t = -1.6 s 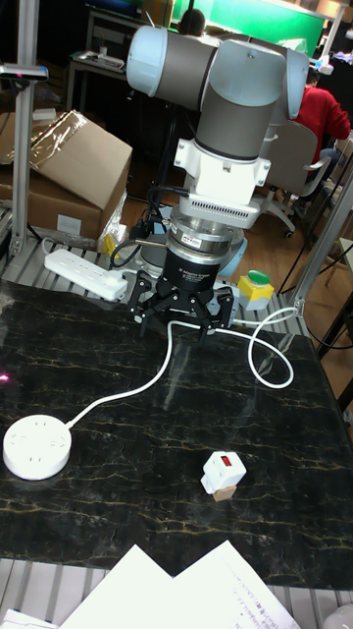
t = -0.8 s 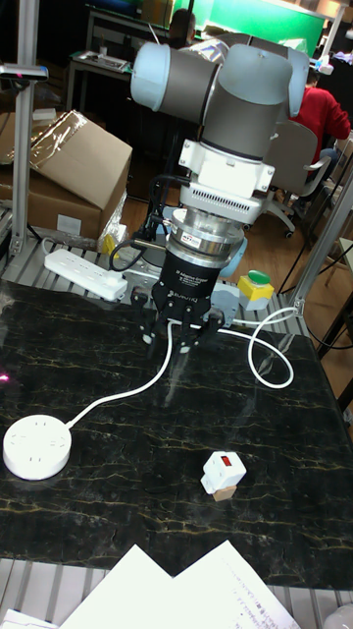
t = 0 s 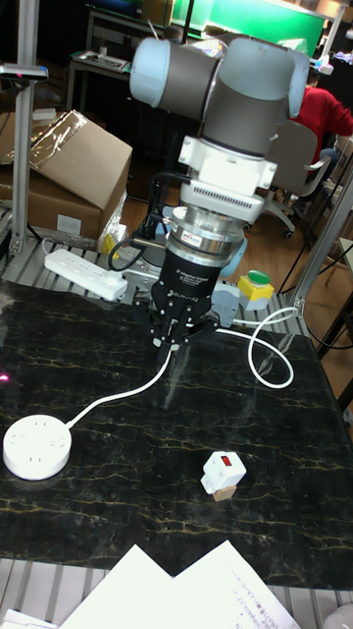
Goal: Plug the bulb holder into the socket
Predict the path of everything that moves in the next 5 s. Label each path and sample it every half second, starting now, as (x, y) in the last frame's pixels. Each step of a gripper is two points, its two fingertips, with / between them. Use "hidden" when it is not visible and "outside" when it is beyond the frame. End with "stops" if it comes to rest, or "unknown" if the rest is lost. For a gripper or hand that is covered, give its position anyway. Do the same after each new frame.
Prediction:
black two-finger gripper: (159, 364)/(164, 365) (189, 369)/(193, 371) (214, 375)/(218, 376) (220, 381)/(224, 381) (224, 385)/(228, 385) (215, 383)/(220, 383) (202, 384)/(206, 382) (215, 401)/(217, 399) (231, 420)/(231, 417) (230, 425)/(230, 421) (229, 429)/(228, 426)

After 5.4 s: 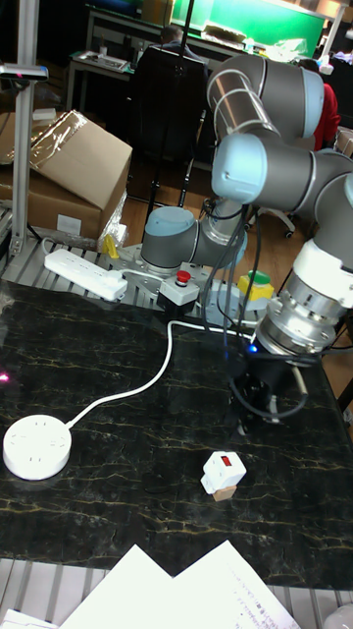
black two-finger gripper: (232, 438)/(226, 423) (240, 458)/(227, 428) (242, 472)/(225, 432) (237, 477)/(218, 438) (233, 480)/(214, 443) (231, 483)/(212, 446) (229, 486)/(210, 448) (227, 487)/(208, 450) (226, 488)/(208, 452) (224, 487)/(209, 454) (223, 487)/(210, 456)

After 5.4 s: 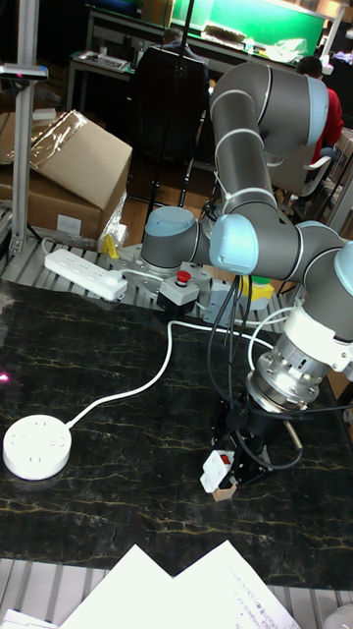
white bulb holder with red switch: (222, 471) (209, 462) (197, 453) (209, 458) (222, 465) (185, 450) (171, 442) (173, 440) (117, 426) (101, 420) (86, 415)
black two-finger gripper: (222, 486)/(211, 458) (207, 477)/(202, 450) (192, 465)/(196, 443) (196, 463)/(214, 450) (205, 468)/(236, 466) (168, 453)/(200, 455) (153, 446)/(186, 450) (155, 443)/(188, 449) (98, 431)/(132, 433) (82, 425)/(116, 428) (67, 419)/(101, 422)

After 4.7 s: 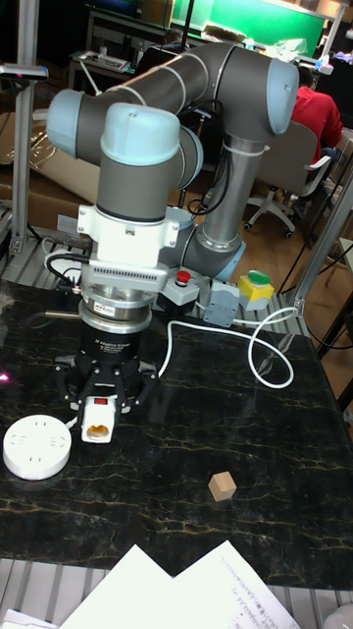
white bulb holder with red switch: (99, 419) (73, 410) (44, 401) (33, 396) (36, 398) (39, 399) (41, 400) (41, 401) (40, 404) (38, 410) (37, 414)
round white power socket: (37, 447) (37, 447) (37, 447) (37, 447) (37, 447) (37, 447) (37, 447) (37, 447) (36, 449) (35, 455) (34, 459)
black two-finger gripper: (80, 423)/(114, 427) (55, 415)/(88, 418) (27, 405)/(60, 407) (16, 401)/(49, 402) (20, 402)/(51, 404) (23, 403)/(54, 405) (25, 404)/(56, 406) (25, 405)/(56, 407) (24, 407)/(55, 409) (22, 413)/(53, 415) (21, 419)/(52, 420)

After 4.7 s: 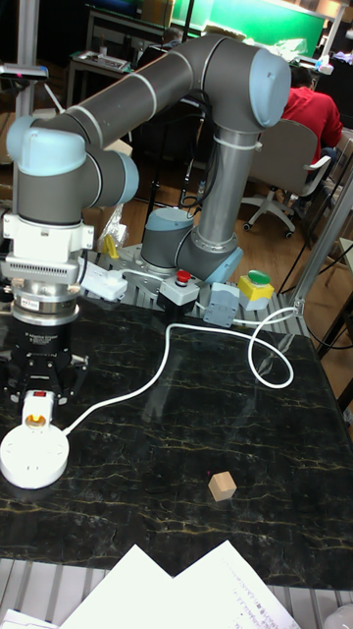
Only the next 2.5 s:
white bulb holder with red switch: (37, 411) (37, 417) (35, 421) stops
black two-finger gripper: (21, 414)/(52, 416) (21, 422)/(52, 423) (11, 425)/(57, 426) (8, 417)/(59, 417) (36, 402)/(66, 405) (85, 401)/(98, 402)

